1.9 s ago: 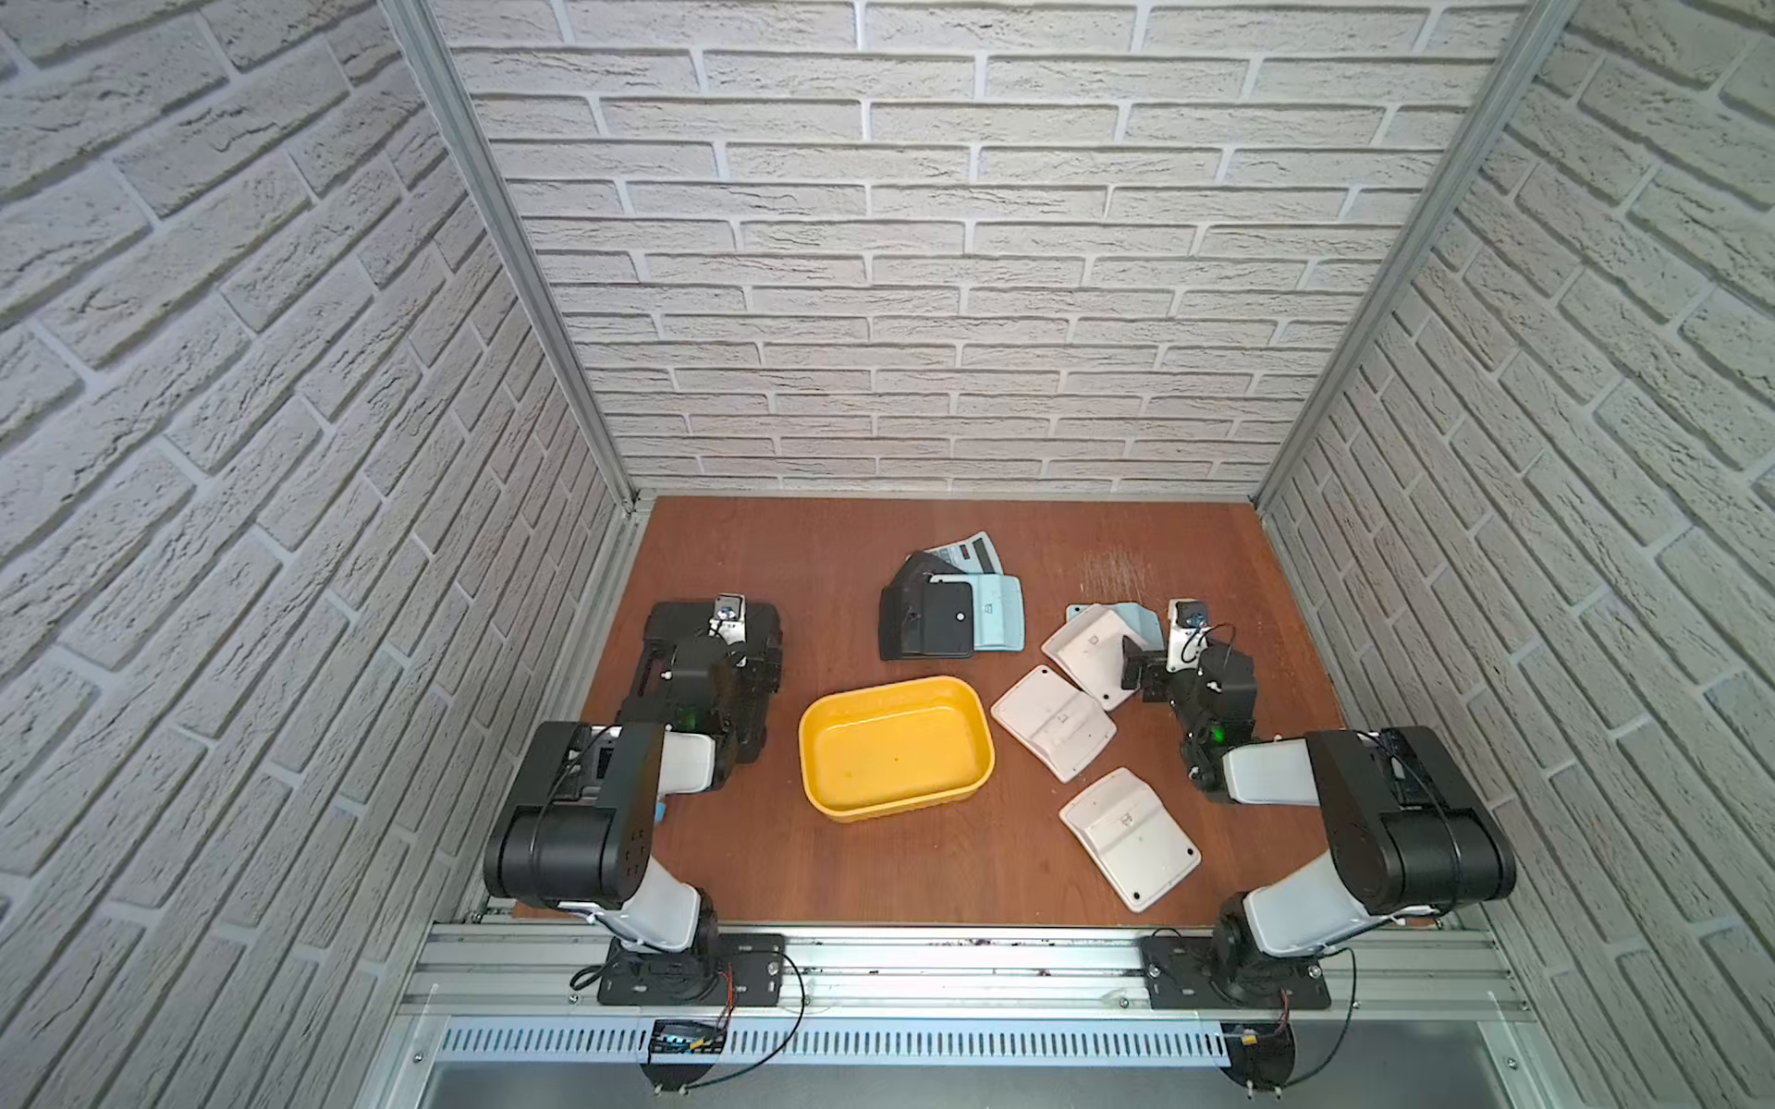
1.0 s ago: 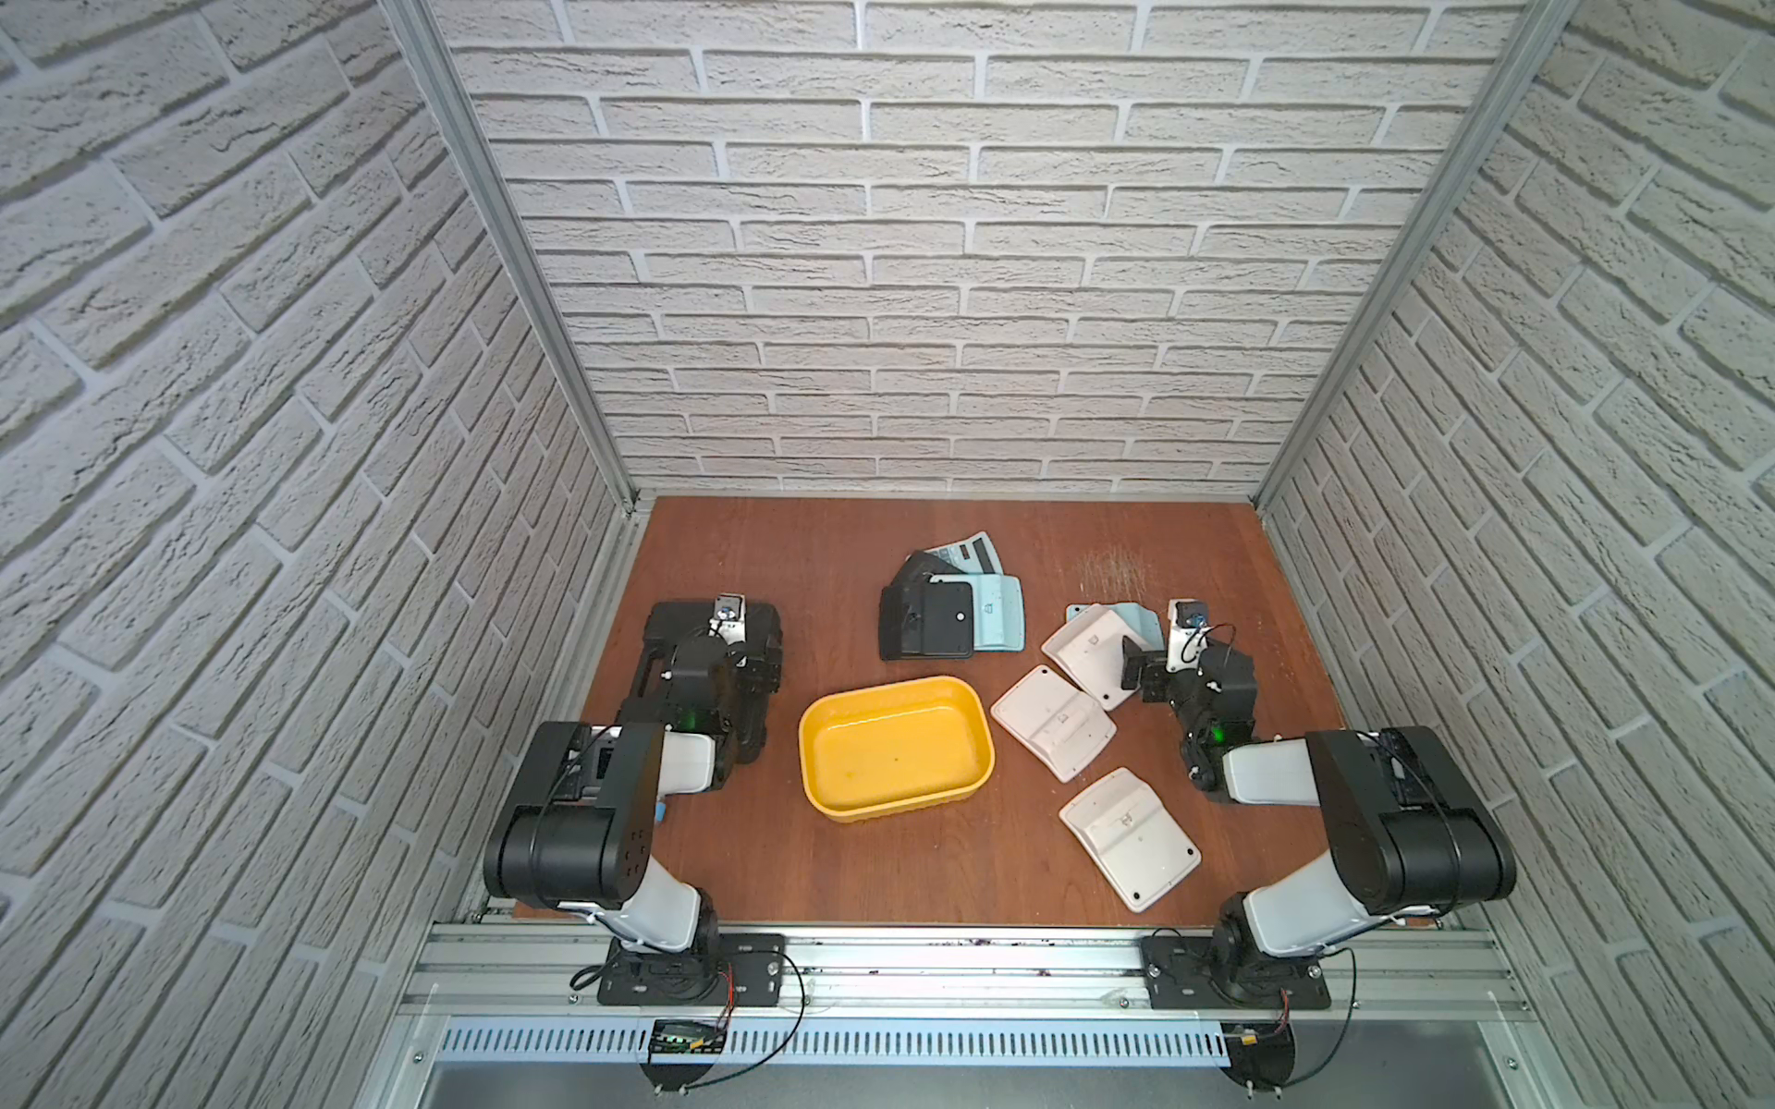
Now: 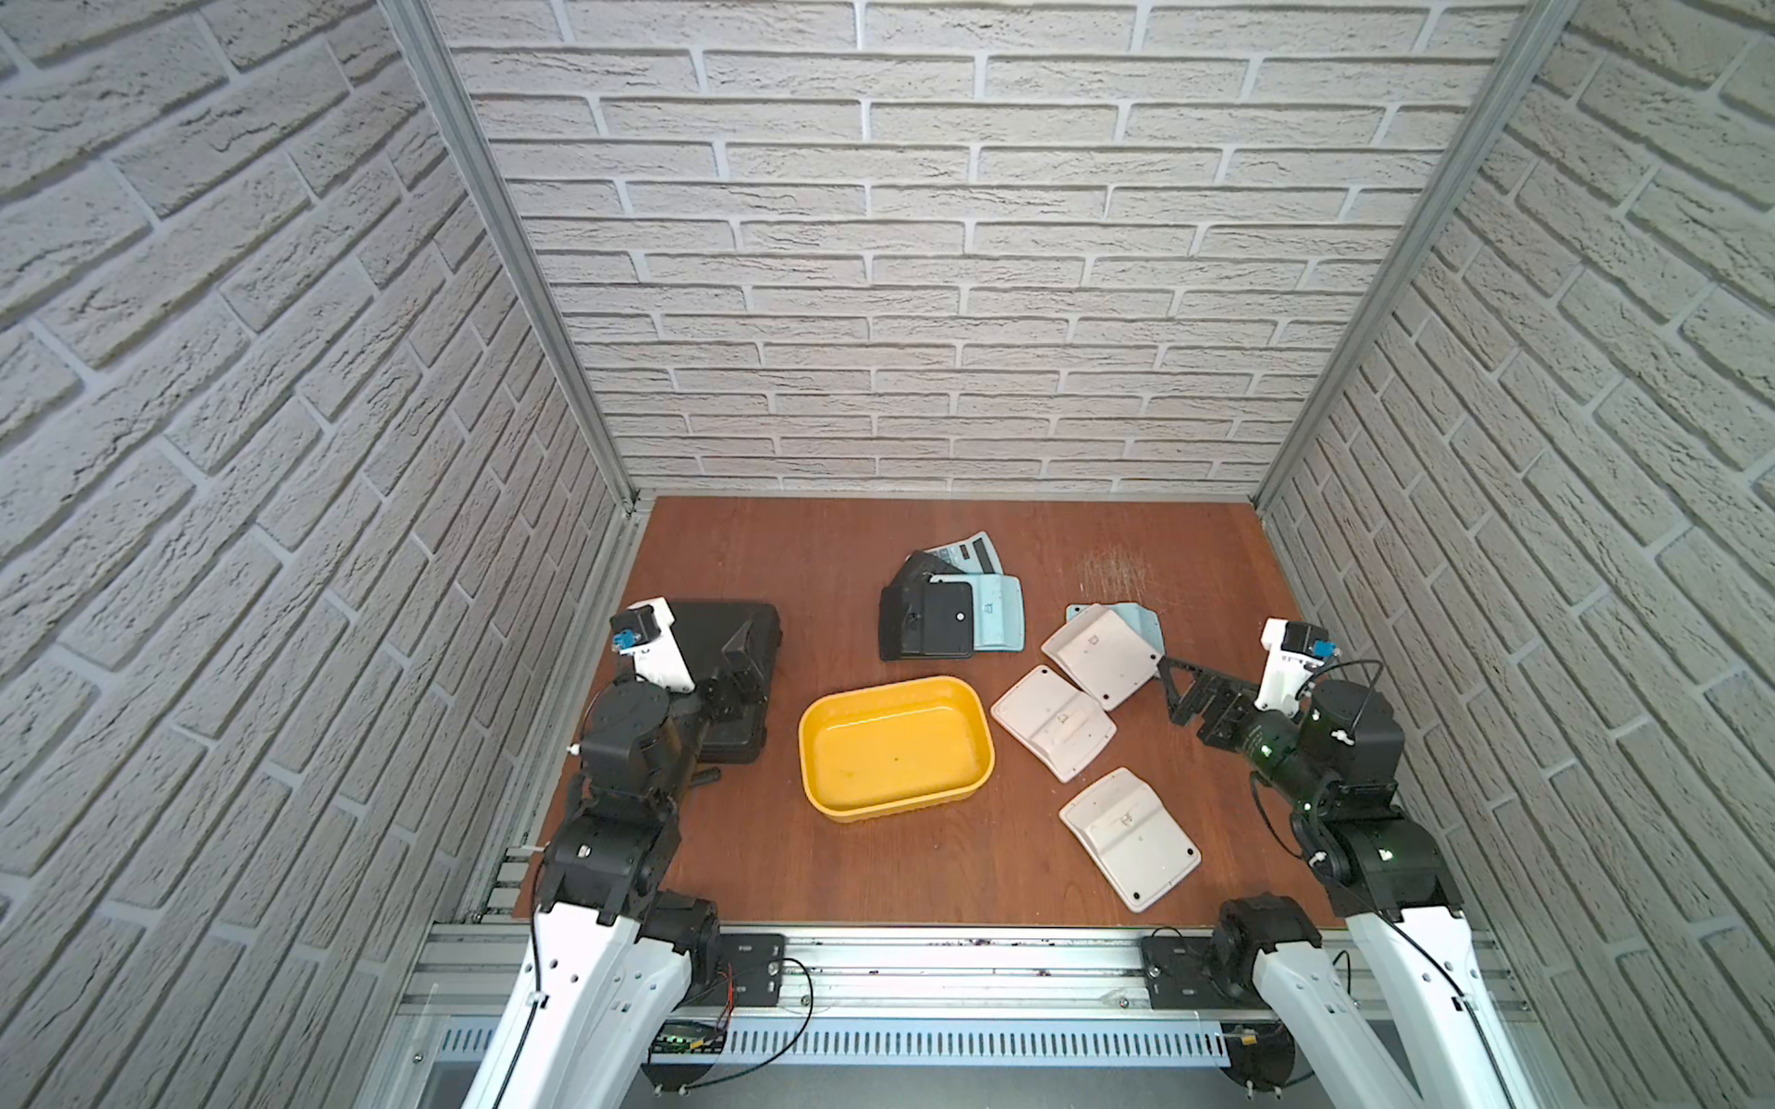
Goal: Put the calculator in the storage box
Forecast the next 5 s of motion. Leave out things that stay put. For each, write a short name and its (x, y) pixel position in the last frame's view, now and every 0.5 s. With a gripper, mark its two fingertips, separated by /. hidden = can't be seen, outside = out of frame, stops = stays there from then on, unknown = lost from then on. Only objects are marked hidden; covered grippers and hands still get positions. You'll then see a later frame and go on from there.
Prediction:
yellow storage box: (896, 749) (896, 749) (896, 749) (896, 749) (919, 779) stops
robot's left gripper: (679, 640)/(753, 626) (717, 741)/(769, 715) (773, 773)/(825, 738) (807, 742)/(860, 713) (836, 755)/(893, 734) (816, 723)/(877, 704) (835, 636)/(888, 613) (867, 620)/(910, 594) (892, 617)/(925, 593) (877, 613)/(914, 584) (824, 617)/(877, 595)
robot's right gripper: (1161, 662)/(1217, 680) (1109, 721)/(1149, 743) (1009, 734)/(1050, 742) (933, 726)/(972, 725) (965, 779)/(1010, 775) (1034, 712)/(1084, 720) (982, 629)/(1017, 641) (948, 609)/(980, 622) (932, 625)/(956, 635) (941, 621)/(946, 624) (964, 632)/(971, 634)

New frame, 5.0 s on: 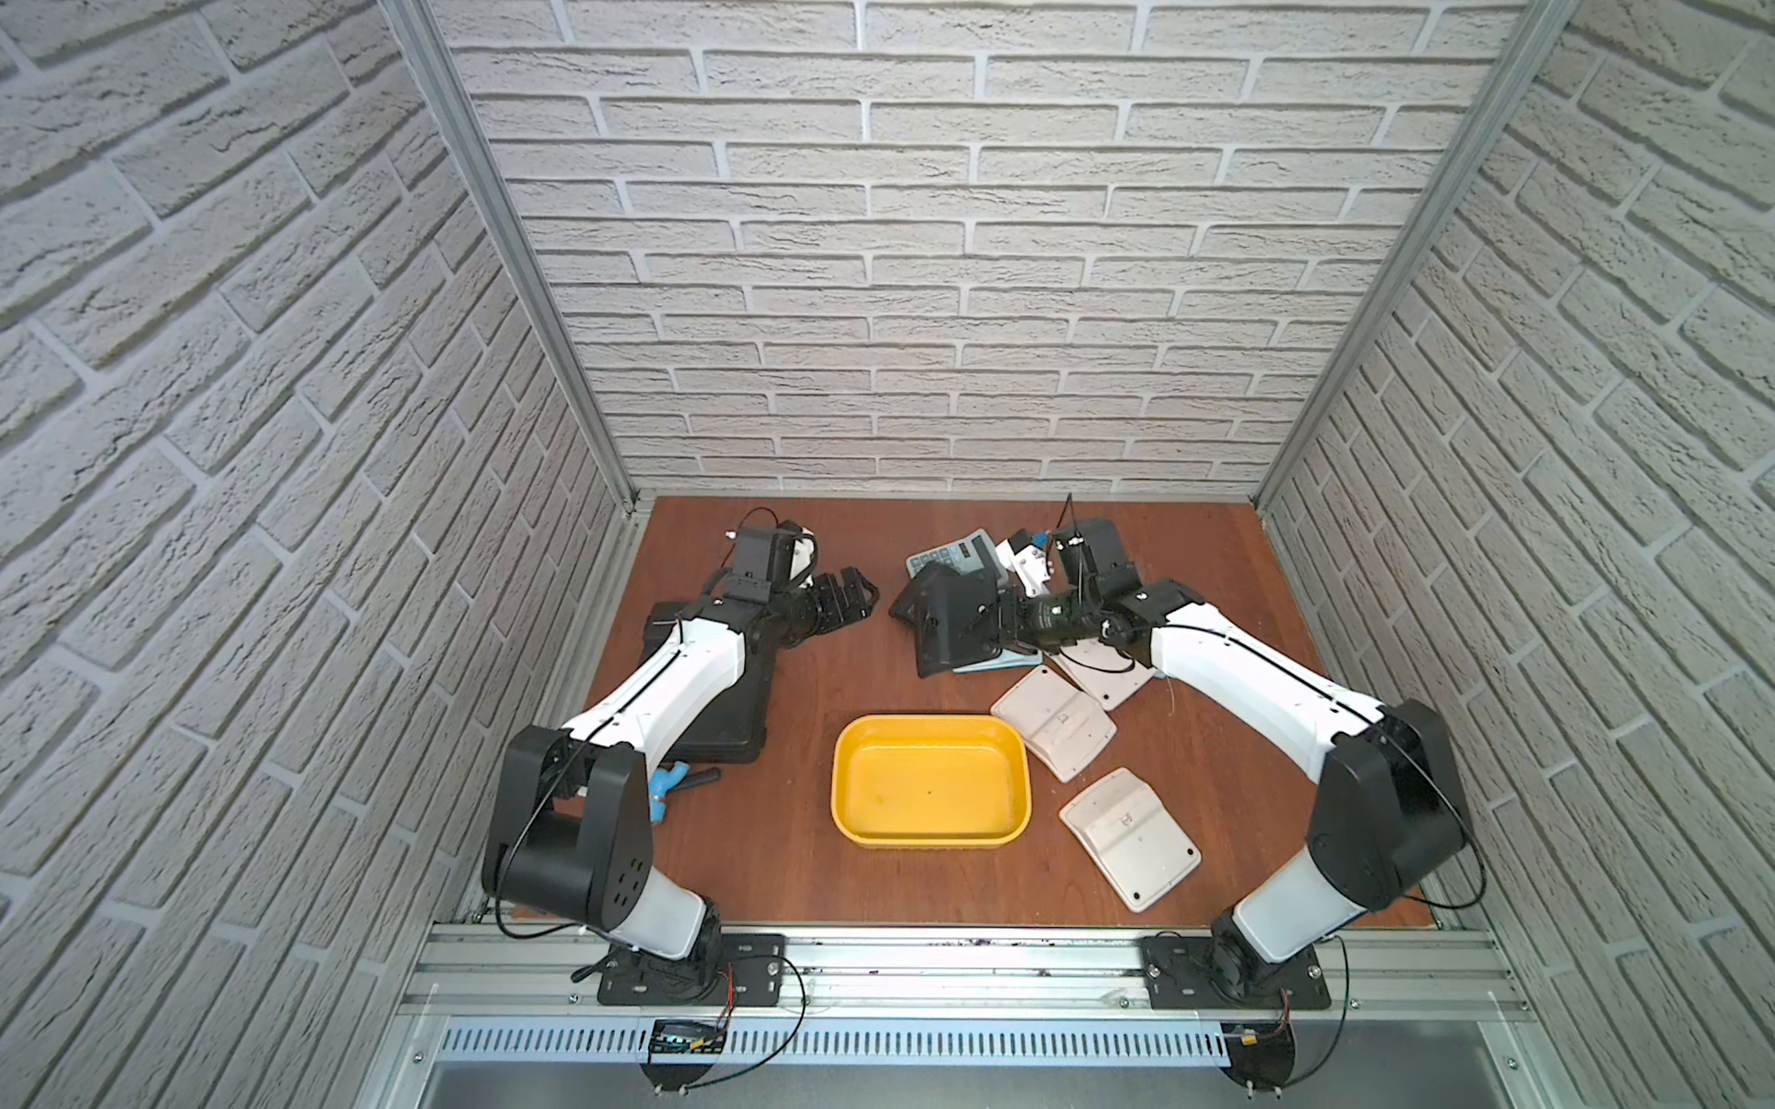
black calculator: (957, 621) (980, 684) (968, 741) (936, 776) stops
robot's left gripper: (824, 617)/(877, 595) (797, 659)/(855, 639) (794, 674)/(852, 654) (790, 673)/(849, 654) (789, 695)/(853, 681) (842, 731)/(912, 732) (874, 750)/(941, 749) (874, 771)/(940, 767) (893, 764)/(957, 757) (861, 718)/(926, 707) (910, 667)/(973, 663)
robot's right gripper: (964, 632)/(971, 634) (994, 717)/(1005, 715) (958, 761)/(970, 757) (916, 787)/(962, 775) (896, 763)/(968, 746) (983, 736)/(1050, 728) (984, 752)/(1036, 755) (966, 755)/(1010, 763) (965, 752)/(1009, 762) (1028, 693)/(1080, 708) (1110, 684)/(1153, 716)

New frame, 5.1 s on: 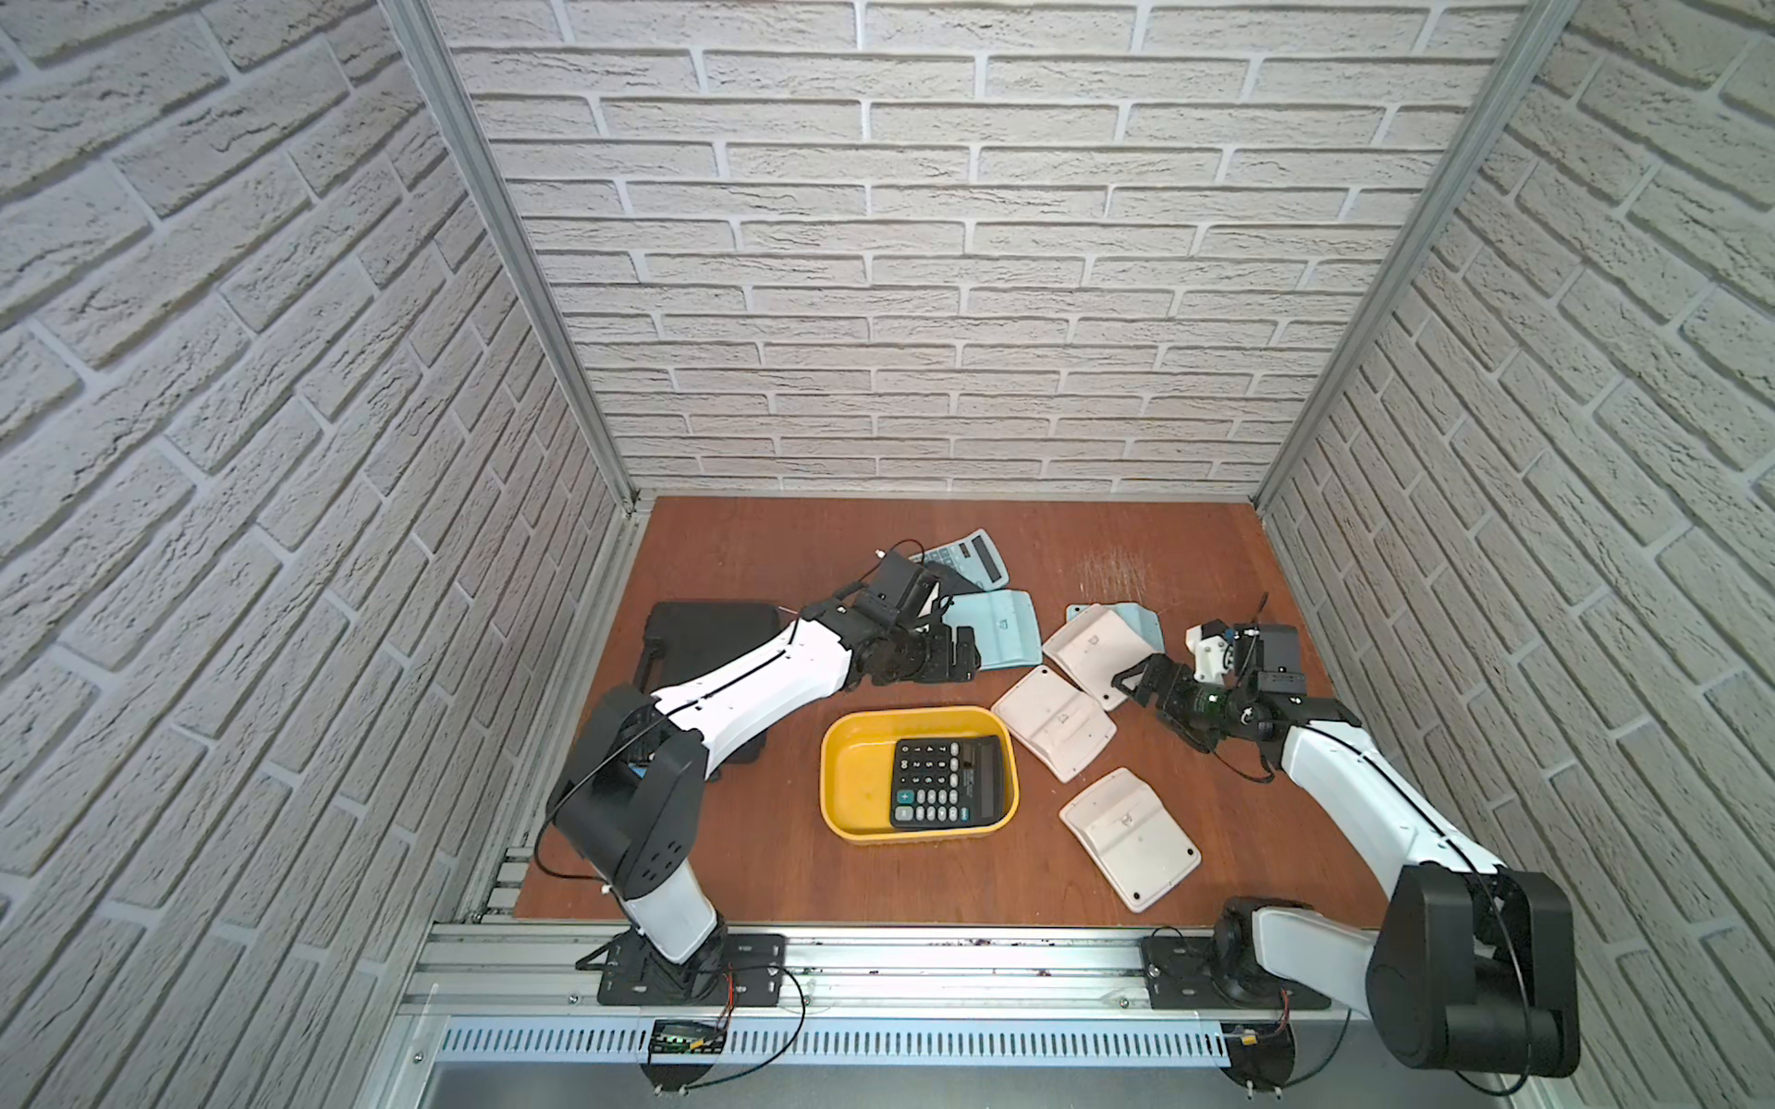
pink calculator: (1101, 654) (1101, 654) (1091, 644) (1080, 628) (988, 601) (914, 665) (905, 684) (904, 676) (904, 670) (878, 652) (842, 661)
robot's left gripper: (917, 667)/(980, 663) (945, 658)/(1007, 656) (931, 675)/(993, 674) (916, 655)/(979, 651) (842, 630)/(901, 614) (826, 640)/(880, 619) (862, 655)/(894, 639) (838, 652)/(876, 626) (868, 636)/(872, 633) (835, 633)/(839, 629) (789, 645)/(794, 640)
robot's right gripper: (1116, 681)/(1155, 713) (1129, 658)/(1149, 687) (1105, 662)/(1112, 675) (1088, 638)/(1092, 642) (1004, 624)/(1012, 618) (945, 694)/(946, 684) (936, 703)/(935, 697) (935, 693)/(935, 687) (936, 688)/(937, 681) (939, 718)/(948, 664) (953, 660)/(997, 593)

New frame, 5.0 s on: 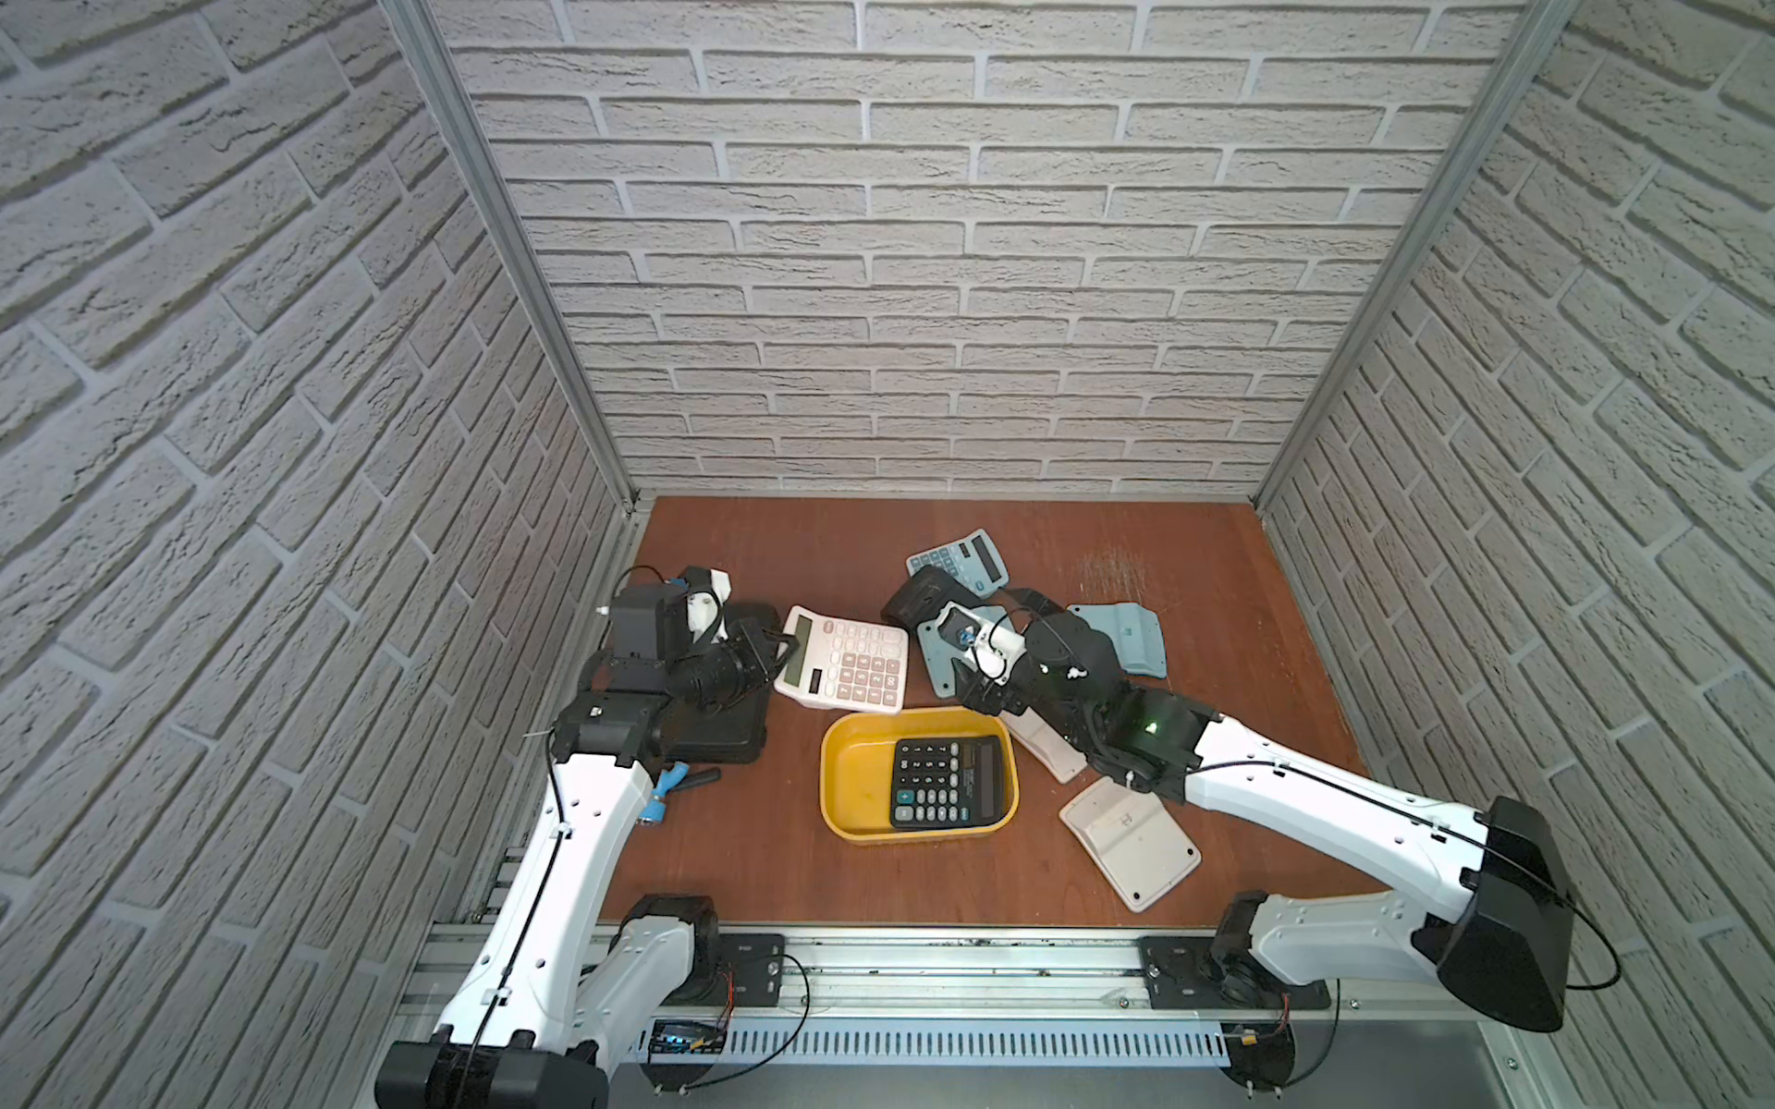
pink calculator: (840, 663) (887, 739) (891, 767) (890, 782) stops
robot's left gripper: (792, 648)/(797, 643) (848, 722)/(855, 720) (835, 750)/(842, 747) (802, 758)/(842, 741) (810, 711)/(879, 698) (856, 669)/(919, 658) (897, 664)/(936, 649) (921, 663)/(930, 659) (921, 652)/(925, 650) (915, 655)/(922, 651) (862, 611)/(886, 598)
robot's right gripper: (957, 657)/(1003, 592) (1021, 646)/(1086, 620) (1021, 665)/(1081, 658) (1036, 666)/(1093, 670) (1086, 677)/(1136, 694) (1079, 654)/(1110, 676) (1011, 619)/(1039, 638) (991, 624)/(1021, 642) (984, 622)/(998, 634) (982, 618)/(985, 620) (983, 615)/(988, 615)

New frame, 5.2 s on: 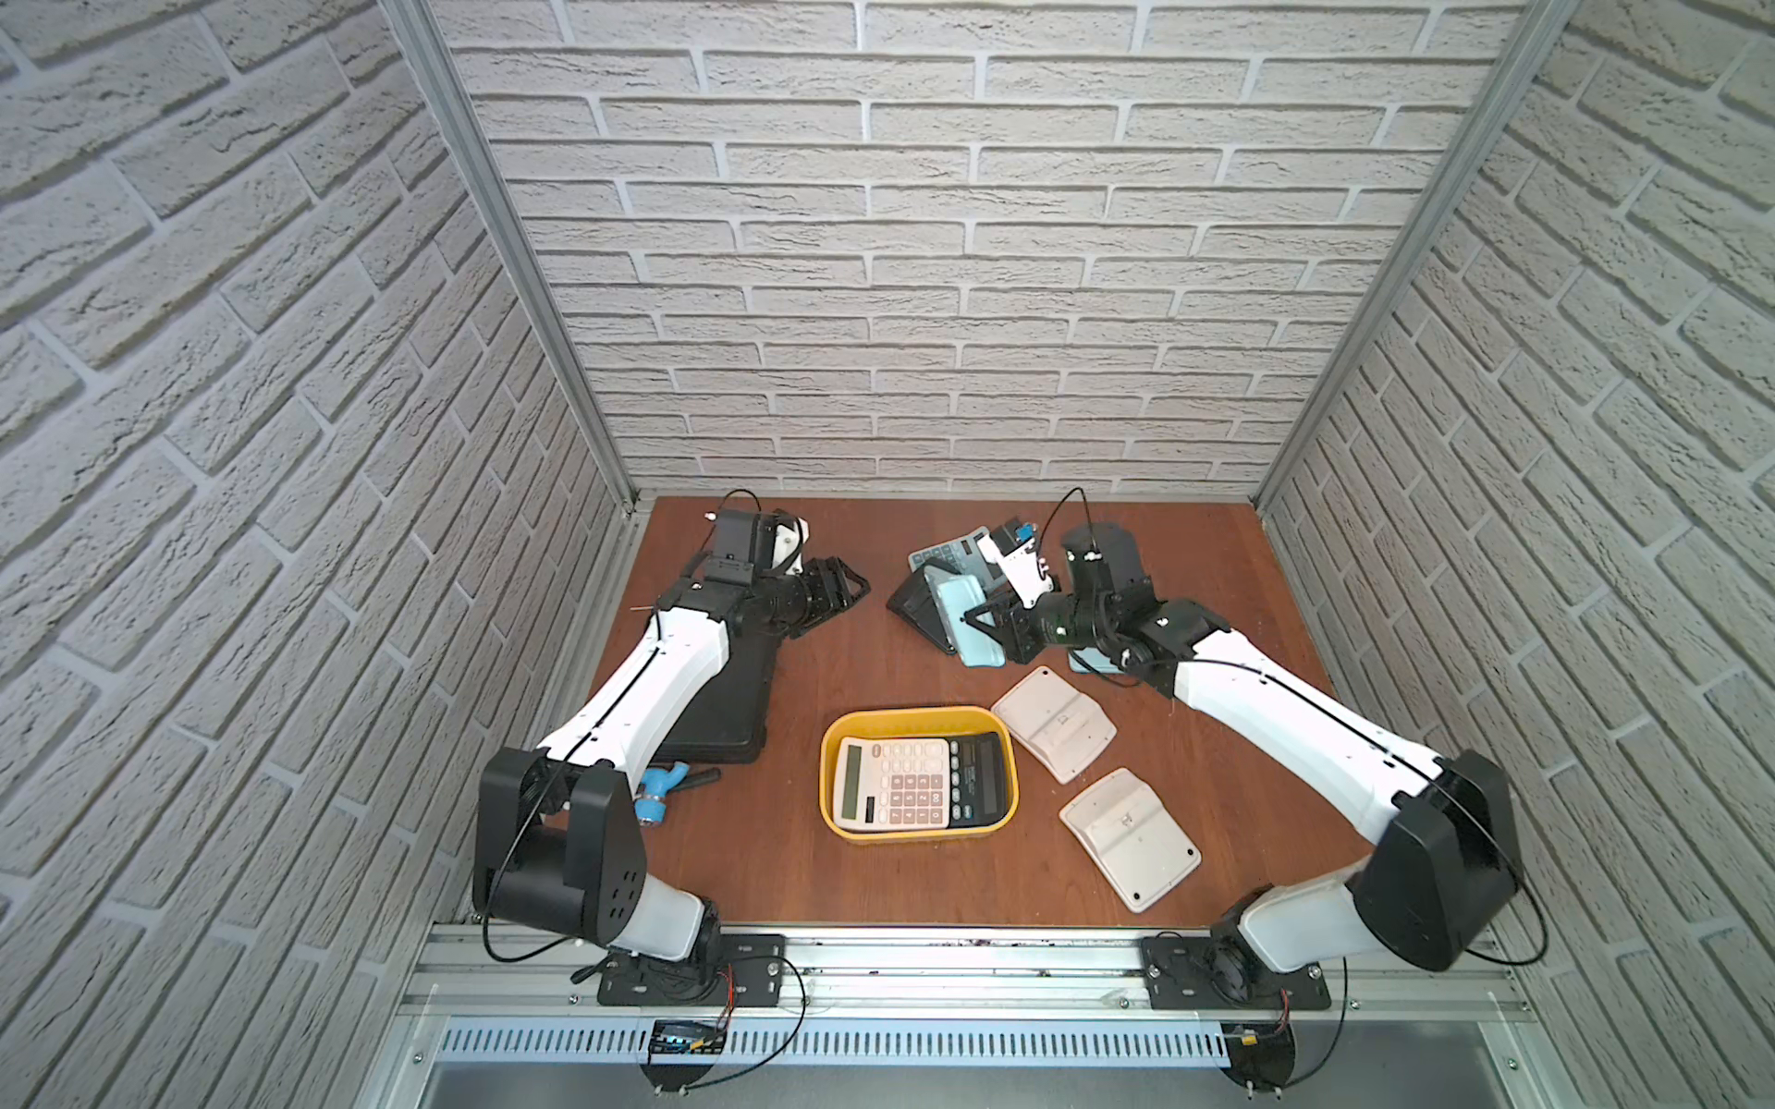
light blue calculator: (968, 618) (930, 644) (916, 647) (920, 633) (913, 611) (889, 580) (913, 586) (932, 599) (935, 605) (939, 643) (950, 727)
robot's left gripper: (834, 607)/(868, 587) (816, 619)/(863, 587) (852, 617)/(879, 594) (889, 603)/(892, 597) (885, 585)/(887, 578) (831, 560)/(833, 552) (864, 581)/(868, 575) (881, 594)/(885, 590) (882, 593)/(885, 589) (846, 619)/(875, 591) (787, 681)/(838, 650)
robot's right gripper: (967, 618)/(972, 613) (937, 673)/(939, 664) (934, 683)/(933, 675) (932, 672)/(932, 664) (930, 692)/(939, 629) (942, 668)/(992, 610) (985, 619)/(1017, 624) (978, 602)/(983, 618) (963, 615)/(965, 620) (972, 652)/(975, 656) (984, 738)/(989, 741)

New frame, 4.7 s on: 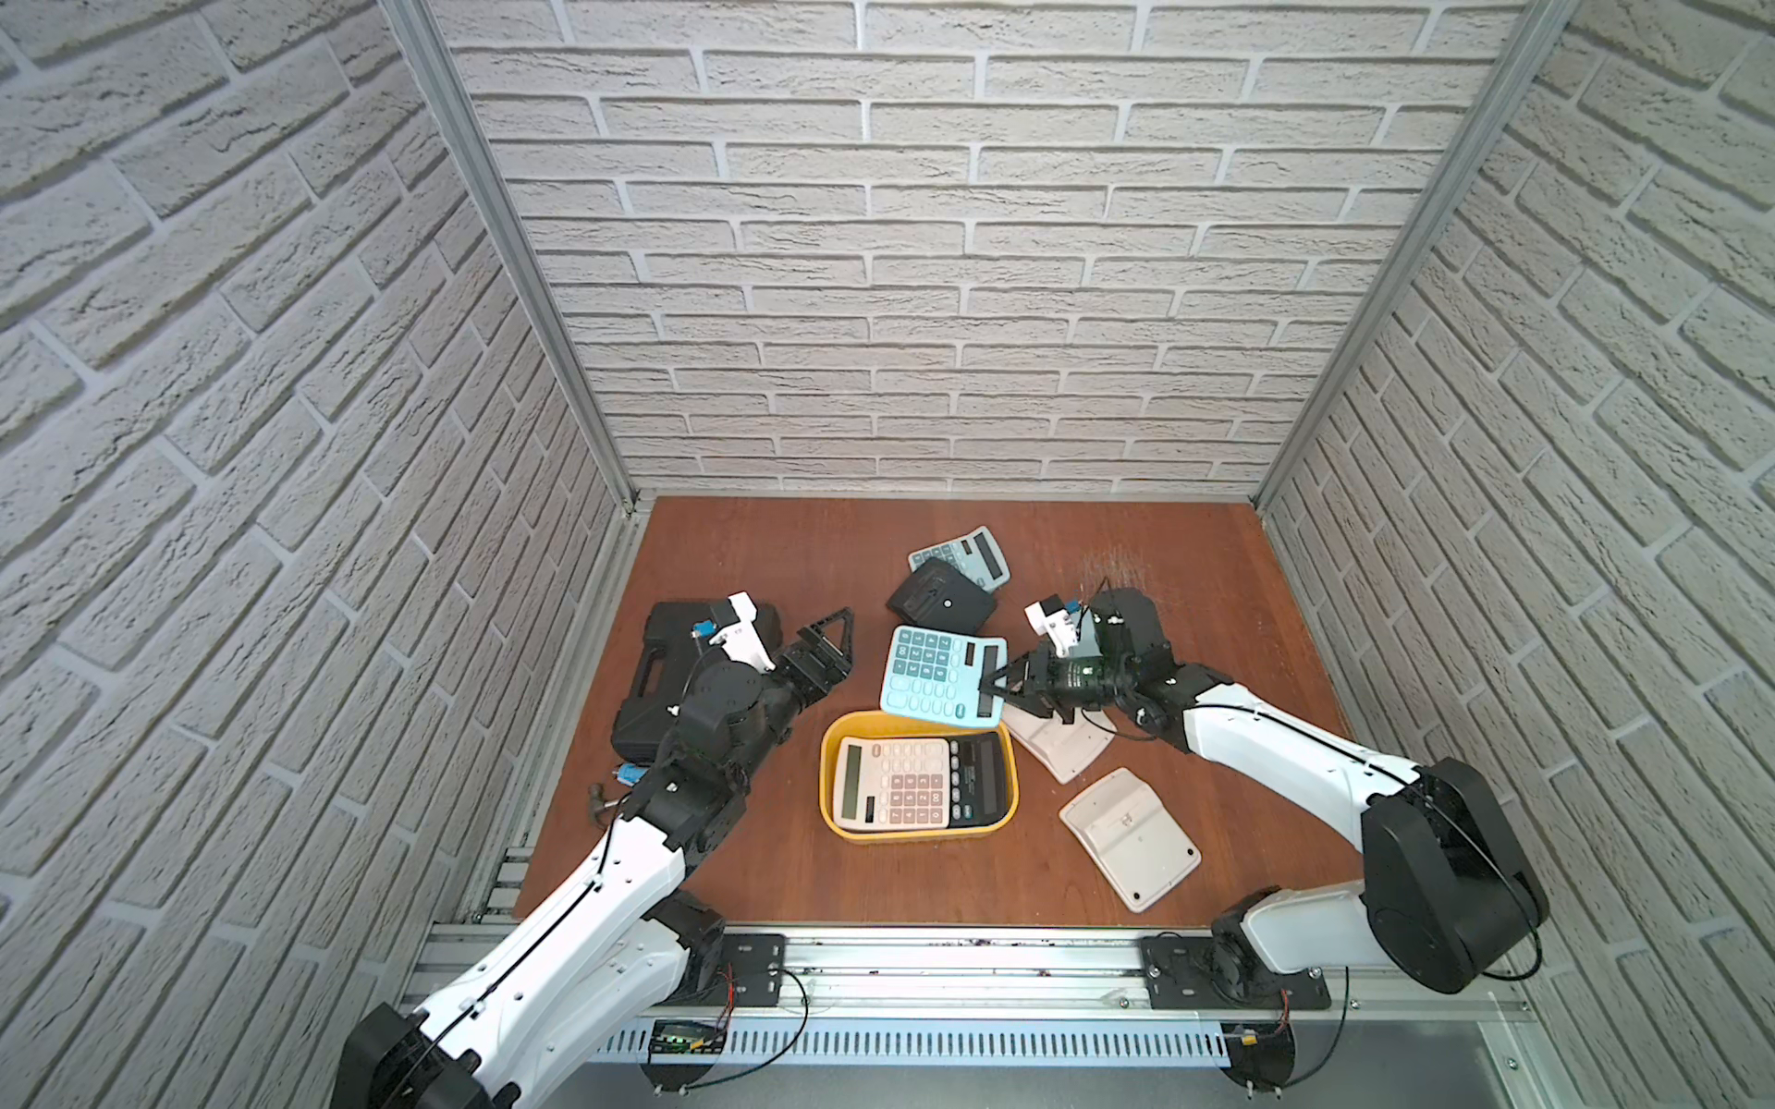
light blue calculator: (943, 676) (954, 760) stops
robot's left gripper: (805, 642)/(847, 613) (793, 691)/(845, 660) (800, 691)/(851, 659) (827, 678)/(873, 642) (846, 647)/(895, 616) (874, 623)/(919, 594) (888, 616)/(929, 586) (902, 613)/(934, 587) (912, 617)/(938, 595) (918, 631)/(935, 614) (891, 601)/(917, 576)
robot's right gripper: (981, 686)/(984, 689) (991, 761)/(996, 763) (987, 770)/(1000, 775) (973, 748)/(1020, 754) (998, 700)/(1048, 707) (981, 624)/(1019, 641) (966, 611)/(993, 626) (950, 592)/(962, 603) (942, 595)/(949, 606) (939, 588)/(940, 591) (944, 605)/(945, 608)

